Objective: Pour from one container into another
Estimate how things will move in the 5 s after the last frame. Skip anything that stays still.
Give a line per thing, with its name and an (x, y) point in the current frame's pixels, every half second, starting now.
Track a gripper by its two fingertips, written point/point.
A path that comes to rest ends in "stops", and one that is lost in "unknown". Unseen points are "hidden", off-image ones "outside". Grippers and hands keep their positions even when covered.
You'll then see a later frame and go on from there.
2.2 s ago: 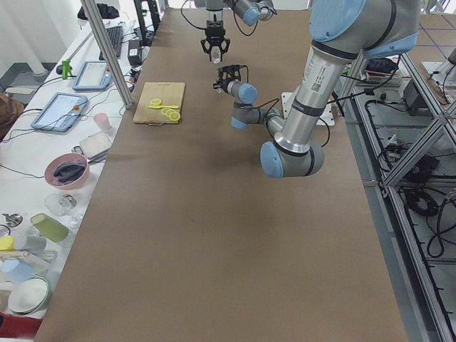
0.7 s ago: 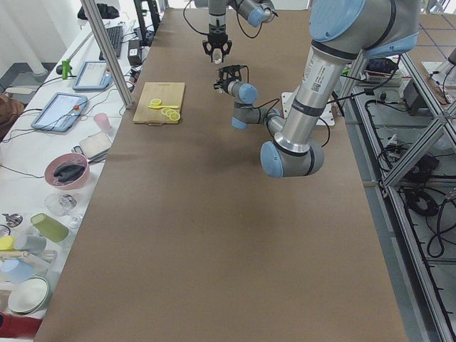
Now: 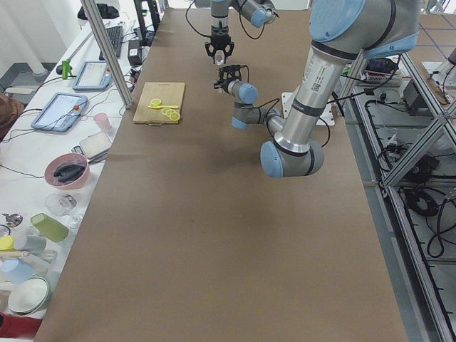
small clear glass cup: (219, 60) (220, 60) (221, 60) (222, 61) (222, 61) (223, 61) (223, 61) (225, 62) (228, 62) stops
robot's right gripper: (225, 66)/(216, 66) (225, 66)/(216, 66) (226, 66)/(217, 67) (227, 66)/(218, 66) (227, 66)/(218, 66) (229, 66)/(220, 67) (229, 66)/(220, 67) (230, 67)/(221, 67) (233, 66)/(224, 67) stops

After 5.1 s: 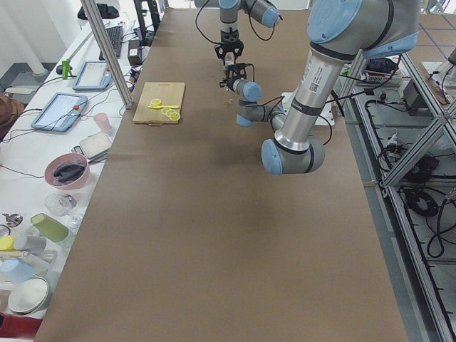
small clear glass cup: (229, 61) (229, 60) (229, 59) (227, 55) (223, 49) (219, 44) (214, 35) (208, 27) (203, 20) (200, 15) (198, 12)
steel jigger: (226, 80) (226, 80) (226, 80) (226, 80) (226, 81) (226, 81) (214, 85) (203, 88) (195, 98) (193, 109) (192, 116)
robot's left gripper: (224, 80)/(227, 79) (224, 80)/(227, 79) (224, 80)/(227, 80) (224, 81)/(227, 80) (224, 82)/(227, 81) (223, 81)/(226, 81) (213, 81)/(217, 81) (198, 87)/(202, 87) (192, 97)/(195, 97) (190, 115)/(193, 114) (189, 121)/(193, 119)
robot's right gripper: (234, 66)/(225, 67) (234, 66)/(225, 67) (234, 65)/(225, 66) (235, 62)/(226, 63) (232, 57)/(223, 58) (224, 51)/(215, 51) (217, 41)/(208, 41) (213, 33)/(205, 33) (208, 27)/(199, 26) (205, 21)/(197, 21) (204, 18)/(196, 18)

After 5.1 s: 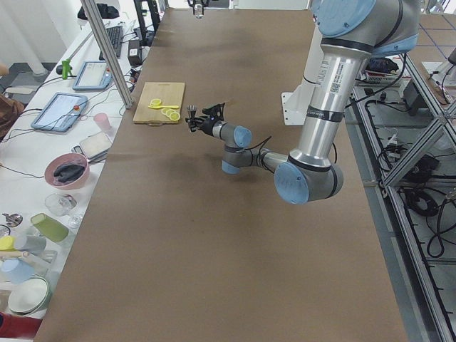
small clear glass cup: (198, 11) (196, 11) (194, 10) (193, 10) (192, 11) (192, 13) (193, 14) (201, 15) (201, 20) (199, 24) (199, 30)
steel jigger: (192, 118) (184, 112) (176, 107) (171, 106) (175, 117) (180, 127) (183, 136) (184, 135) (184, 129) (183, 121) (185, 119)
robot's left gripper: (187, 120)/(190, 118) (174, 110)/(178, 109) (170, 108)/(173, 107) (164, 105)/(167, 104) (169, 118)/(172, 116) (177, 131)/(180, 129) (177, 140)/(180, 138) (178, 139)/(180, 136) (180, 132)/(182, 129) (179, 120)/(182, 118) (178, 123)/(179, 121)
robot's right gripper: (204, 18)/(196, 18) (203, 17)/(195, 17) (200, 17)/(192, 16) (196, 17)/(189, 15) (194, 17)/(187, 15) (193, 19)/(187, 17) (195, 21)/(189, 19) (204, 23)/(197, 21) (204, 24)/(198, 22) (199, 29)/(193, 26) (202, 38)/(197, 35)

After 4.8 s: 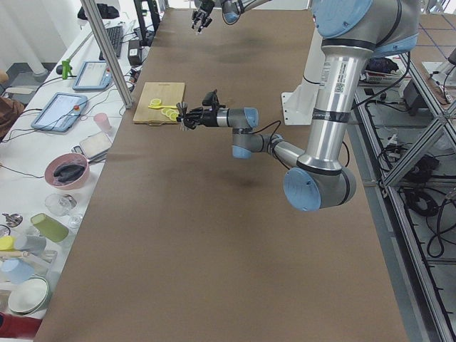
small clear glass cup: (197, 28) (204, 34) (210, 41) (215, 47) (216, 49) (217, 51) stops
steel jigger: (183, 115) (188, 127) (192, 138) (196, 147) (198, 151) (199, 155) (200, 157) (201, 157) stops
robot's left gripper: (177, 120)/(179, 117) (182, 133)/(183, 130) (188, 147)/(188, 144) (191, 154)/(190, 150) (193, 160)/(192, 157) (194, 161)/(193, 157) (195, 162)/(195, 159) stops
robot's right gripper: (199, 35)/(194, 32) (209, 43)/(204, 40) (213, 50)/(208, 47) (216, 53)/(211, 49) (218, 56)/(214, 53) (218, 58)/(213, 55) (218, 58)/(213, 55) (217, 58)/(213, 55) (218, 58)/(212, 54) (220, 58)/(212, 52) (218, 53)/(210, 48)

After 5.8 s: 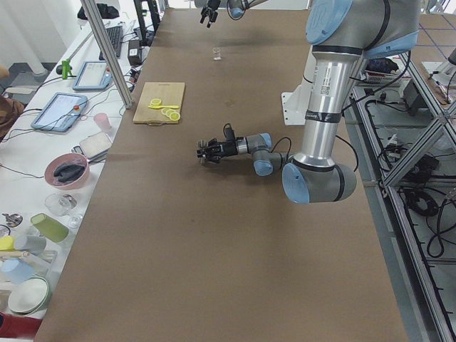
robot's left gripper: (198, 156)/(197, 152) (197, 155)/(197, 152) (198, 155)/(197, 150) (199, 157)/(198, 147) (202, 158)/(201, 145) (207, 156)/(206, 143) (215, 156)/(215, 143) (223, 155)/(223, 141) (229, 149)/(230, 135) (230, 136)/(231, 122) (219, 125)/(221, 113)
robot's right gripper: (208, 30)/(202, 26) (207, 21)/(206, 17) (211, 20)/(211, 15) (211, 18)/(212, 12) (212, 18)/(213, 12) (214, 17)/(216, 11) stops

